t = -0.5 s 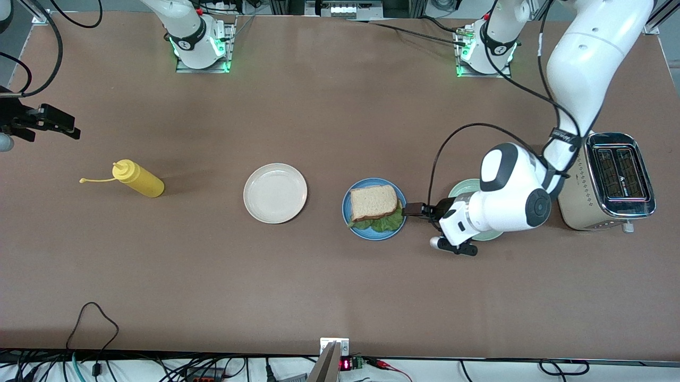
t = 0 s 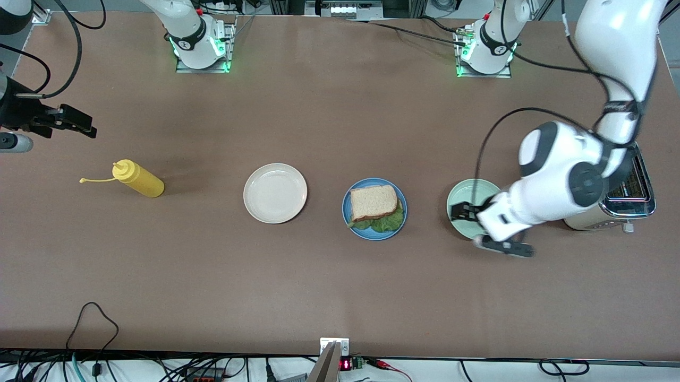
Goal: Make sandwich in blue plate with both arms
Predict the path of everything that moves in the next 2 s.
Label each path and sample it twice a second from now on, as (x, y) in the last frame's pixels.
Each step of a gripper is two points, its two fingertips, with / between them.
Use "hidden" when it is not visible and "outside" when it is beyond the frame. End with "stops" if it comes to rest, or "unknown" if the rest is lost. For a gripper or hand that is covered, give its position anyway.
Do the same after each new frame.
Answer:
robot's left gripper: (452, 216)/(483, 222) (554, 210)/(593, 208) (589, 161)/(634, 157) (576, 135)/(619, 132) (577, 125)/(619, 121)

